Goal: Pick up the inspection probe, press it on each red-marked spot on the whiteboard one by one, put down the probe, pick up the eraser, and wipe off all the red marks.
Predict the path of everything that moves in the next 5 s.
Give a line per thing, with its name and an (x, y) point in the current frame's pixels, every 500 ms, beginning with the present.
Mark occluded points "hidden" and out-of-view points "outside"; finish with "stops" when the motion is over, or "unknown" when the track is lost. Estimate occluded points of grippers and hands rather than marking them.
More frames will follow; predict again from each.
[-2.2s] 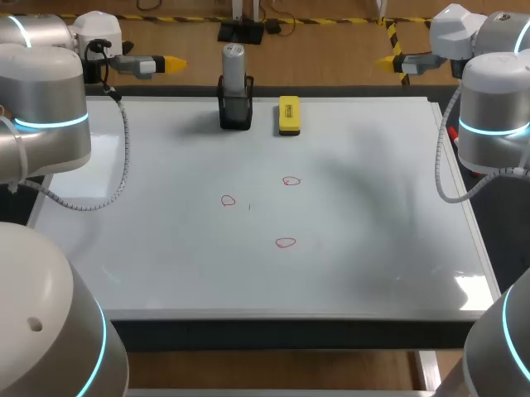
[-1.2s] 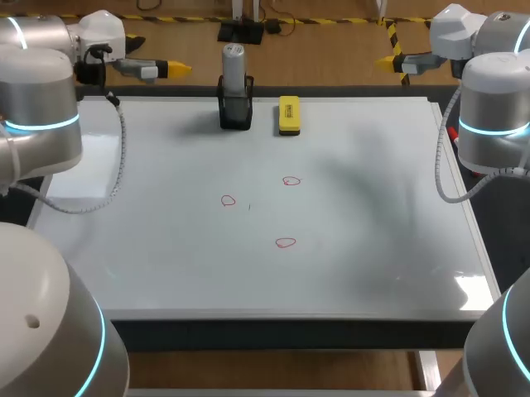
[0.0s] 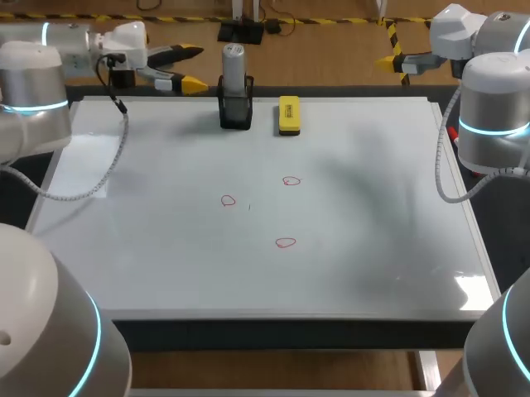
gray inspection probe: (235, 84) (235, 84) (235, 84) (235, 84) (235, 82) (235, 81) (235, 77) (234, 66) (226, 56) (210, 52) (194, 47)
robot's left gripper: (205, 65) (216, 65) (226, 61) (242, 61) (247, 63) (247, 62) (247, 60) (244, 47) (243, 31) (235, 13) (203, 28)

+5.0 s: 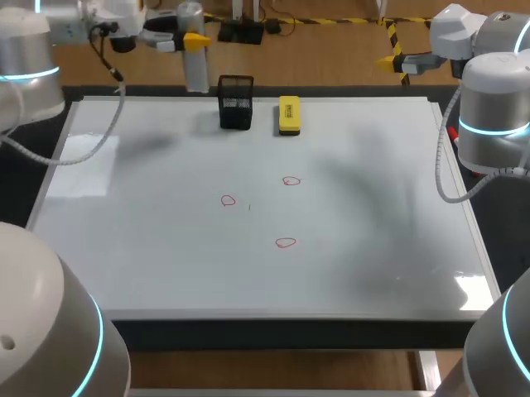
gray inspection probe: (194, 47) (171, 67) (149, 87) stops
robot's left gripper: (203, 28) (172, 53) (159, 65) stops
robot's right gripper: (402, 44) (401, 44) (401, 44) (387, 51) (339, 59) (308, 77) (308, 75) (301, 87) (303, 101) (301, 109) (299, 113)

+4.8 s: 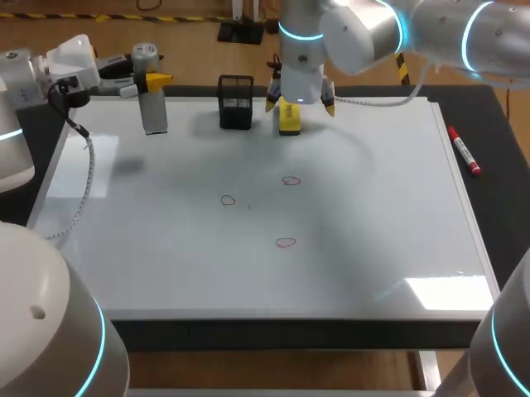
gray inspection probe: (151, 88) (151, 88) (151, 88) (151, 88) (151, 88) (151, 88) (159, 94) (179, 109) (199, 124) (210, 149) (216, 161)
yellow whiteboard eraser: (289, 116) (289, 116) (304, 116) (324, 116) (352, 124) (381, 136) (389, 139) stops
robot's left gripper: (159, 66) (159, 66) (159, 66) (159, 66) (159, 66) (159, 66) (159, 66) (179, 71) (211, 100) (223, 132) (225, 143)
robot's right gripper: (301, 113) (296, 111) (295, 110) (314, 107) (355, 116) (388, 133) stops

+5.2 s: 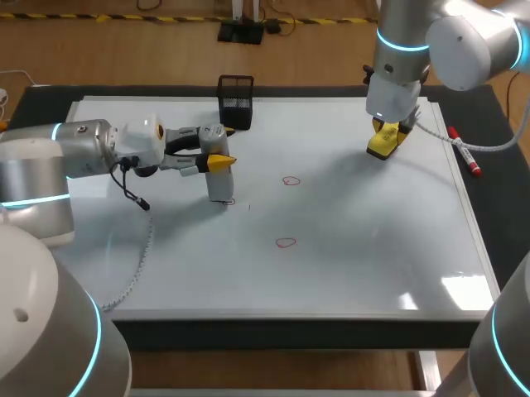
gray inspection probe: (217, 162) (219, 164) (219, 166) (216, 161) (209, 149) (178, 145) (148, 140) (122, 136) stops
yellow whiteboard eraser: (389, 139) (389, 139) (389, 139) (389, 139) (389, 139) (389, 139) (389, 139) (385, 140) (354, 148) (296, 171) (253, 181)
robot's left gripper: (227, 144) (230, 147) (231, 150) (231, 149) (219, 130) (177, 116) (139, 114) (130, 115) stops
robot's right gripper: (391, 135) (391, 135) (391, 135) (391, 135) (391, 135) (391, 135) (391, 135) (391, 135) (357, 142) (298, 165) (251, 175)

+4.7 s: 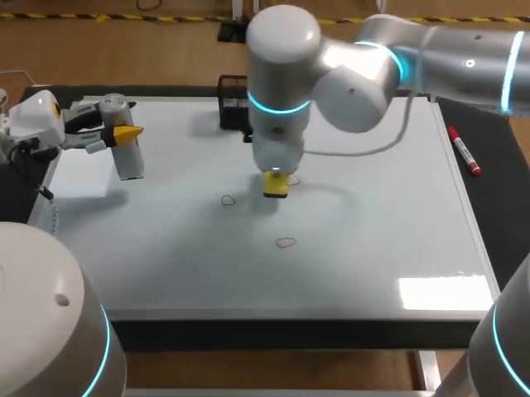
gray inspection probe: (122, 136) (122, 136) (122, 136) (122, 136) (122, 136) (122, 136) (122, 136) (122, 136) (122, 136) (132, 138) (145, 140)
yellow whiteboard eraser: (277, 176) (237, 184) (216, 189) (213, 193) (220, 190) (234, 183) (249, 175) (289, 158) (345, 145) (367, 142) (380, 142)
robot's right gripper: (278, 169) (237, 178) (216, 184) (211, 188) (217, 188) (235, 186) (244, 174) (284, 152) (345, 139) (389, 137) (399, 138)

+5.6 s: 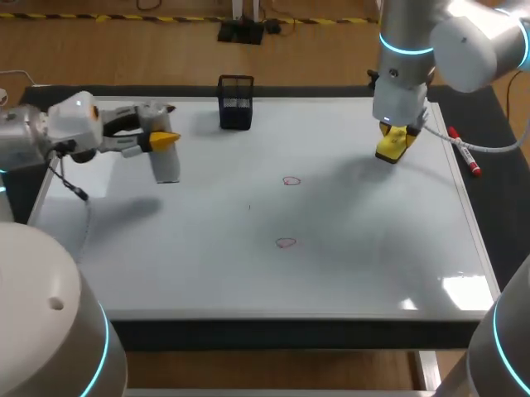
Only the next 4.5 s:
gray inspection probe: (160, 142) (214, 146) (265, 142) (287, 141) (290, 140) (293, 140) (292, 143) (291, 146) (291, 146) (293, 141)
robot's left gripper: (167, 119) (224, 126) (277, 122) (300, 122) (304, 121) (306, 122) (307, 127) (305, 130) (305, 131) (306, 124)

